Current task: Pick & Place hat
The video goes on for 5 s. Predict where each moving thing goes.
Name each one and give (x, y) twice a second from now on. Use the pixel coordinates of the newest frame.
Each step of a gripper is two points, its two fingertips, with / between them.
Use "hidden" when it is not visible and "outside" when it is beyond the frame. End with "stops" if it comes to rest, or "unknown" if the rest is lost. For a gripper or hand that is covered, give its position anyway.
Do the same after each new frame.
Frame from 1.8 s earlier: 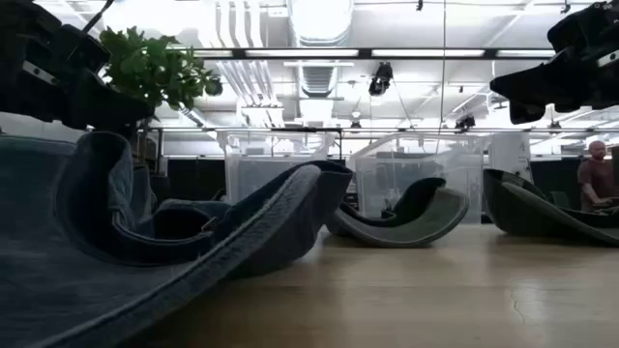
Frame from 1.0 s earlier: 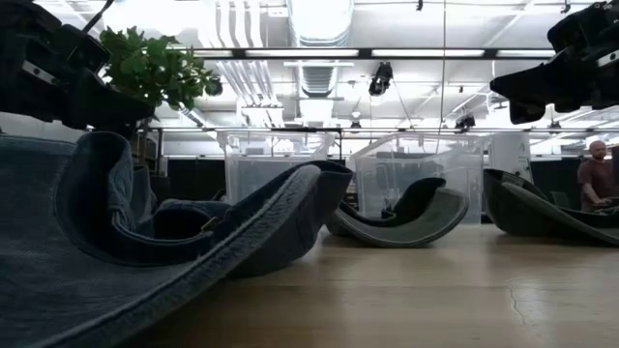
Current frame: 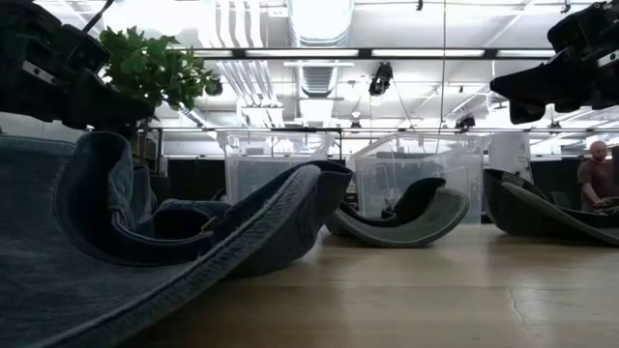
robot's left gripper: (146, 115)/(146, 115) (148, 106)/(148, 106) (149, 43)/(149, 43) (148, 34)/(148, 34) (149, 35)/(149, 35) (152, 39)/(152, 39) (155, 42)/(155, 42) (157, 51)/(157, 51) (157, 54)/(157, 54) (158, 57)/(158, 57) (158, 59)/(158, 59)
robot's right gripper: (492, 86)/(491, 87) (492, 81)/(490, 82) (492, 54)/(490, 56) (482, 27)/(480, 31) (518, 99)/(518, 102) outside outside outside outside outside outside

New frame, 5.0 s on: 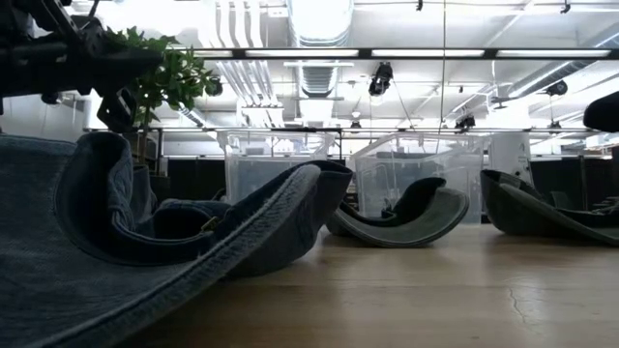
dark green baseball cap: (552, 208) (561, 206) (534, 168) (480, 117) (422, 67) (385, 42) (387, 70) (405, 105) (416, 117) (412, 121) (415, 154)
grey-green baseball cap: (399, 217) (399, 217) (399, 217) (357, 210) (336, 209) (342, 212) stops
robot's right gripper: outside outside outside (561, 32)/(561, 32) outside outside (434, 40)/(434, 40) (450, 83)/(450, 83) (457, 93)/(456, 93) (453, 101)/(452, 101) (449, 95)/(437, 89)

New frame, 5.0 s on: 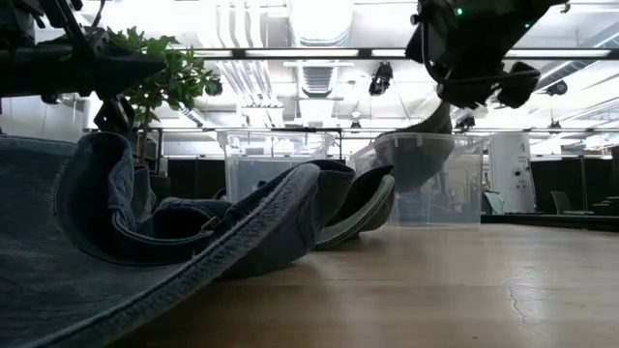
dark green baseball cap: (415, 154) (417, 154) (417, 154) (417, 154) (417, 154) (417, 154) (402, 154) (406, 151) (410, 169) (412, 183) (412, 183)
clear plastic bin: (417, 180) (417, 180) (417, 180) (417, 180) (417, 180) (417, 180) (417, 180) (407, 180) stops
robot's left gripper: (161, 65)/(161, 65) (162, 70)/(162, 70) (162, 70)/(162, 70) (163, 72)/(163, 72) (163, 72)/(163, 72) (163, 74)/(163, 74) (164, 78)/(164, 78) (164, 81)/(164, 81) (164, 82)/(164, 82) (164, 82)/(164, 82) (164, 91)/(164, 91)
robot's right gripper: (449, 95)/(437, 89) (433, 66)/(425, 51) (434, 30)/(444, 30) (475, 38)/(491, 45) (455, 73)/(469, 78) (449, 99)/(462, 101) (447, 116)/(452, 117) (436, 113)/(436, 113) (425, 126)/(425, 126) (422, 137)/(434, 136) (391, 73)/(408, 83)

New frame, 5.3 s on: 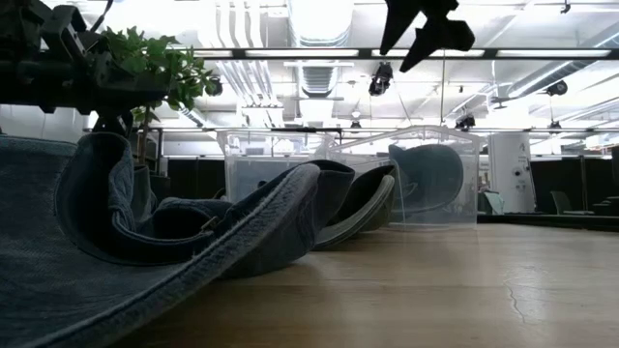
grey-green baseball cap: (342, 212) (342, 212) (342, 212) (343, 212) (343, 213) hidden hidden (366, 26) (393, 74) (405, 112) (408, 141)
blue denim baseball cap: (147, 238) (147, 238) (147, 238) (147, 238) (155, 233) (186, 213) stops
robot's right gripper: (381, 57)/(399, 72) (383, 121)/(408, 131) (377, 157)/(403, 163) (387, 183)/(412, 185) (368, 197)/(392, 201) (379, 188)/(379, 188) (383, 93)/(383, 93) (406, 5)/(406, 5) (421, 48)/(421, 48) (430, 98)/(430, 98) (422, 118)/(423, 118)

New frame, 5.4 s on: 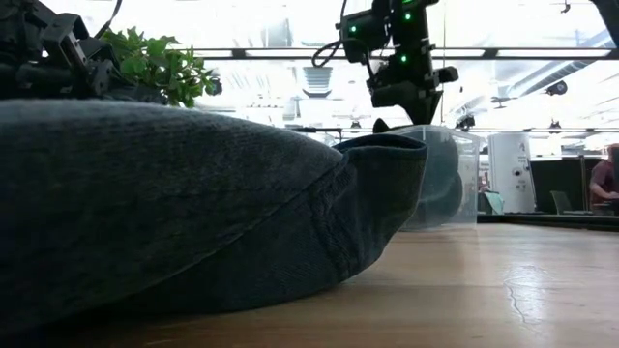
robot's left gripper: (163, 104)/(163, 104) (163, 107)/(163, 107) (162, 108)/(162, 108) (162, 109)/(162, 109) (163, 109)/(163, 109) (167, 110)/(167, 110) (169, 108)/(169, 108) (168, 115)/(168, 115) (167, 126)/(167, 126) (167, 130)/(167, 130) (167, 132)/(167, 132)
robot's right gripper: (422, 136)/(423, 136) (422, 155)/(422, 155) (420, 149)/(425, 144) (403, 131)/(417, 122) (364, 76)/(379, 74) (353, 8)/(350, 16) outside outside outside (334, 81)/(238, 67) (257, 121)/(206, 91)

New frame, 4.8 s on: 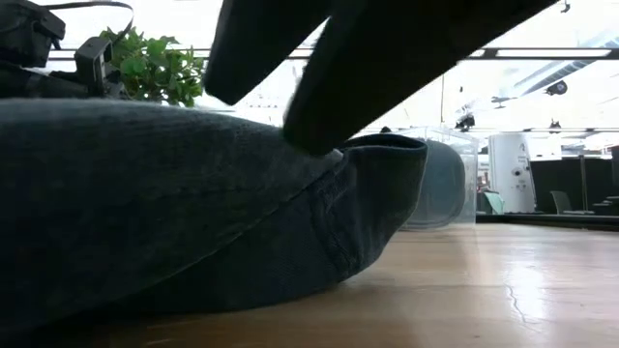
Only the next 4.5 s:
blue denim baseball cap: (188, 211) (186, 213) (184, 214) (184, 188) (193, 140) (215, 118) (237, 96) (248, 82) (241, 82) (235, 81)
robot's left gripper: (167, 132)/(167, 132) (167, 132)/(167, 132) (167, 132)/(167, 132) (167, 133)/(167, 133) (167, 133)/(167, 133) (166, 127)/(166, 127) (167, 81)/(162, 67) (172, 90)/(169, 75) (176, 96)/(174, 82) (178, 89)/(178, 88)
robot's right gripper: (289, 140)/(219, 100) (246, 114)/(216, 97) (306, 209)/(263, 179) (240, 185)/(232, 176) (270, 90)/(269, 89) (312, 27)/(312, 27) (303, 68)/(302, 68) (293, 72)/(293, 72) (263, 70)/(263, 69) (264, 70)/(259, 65)

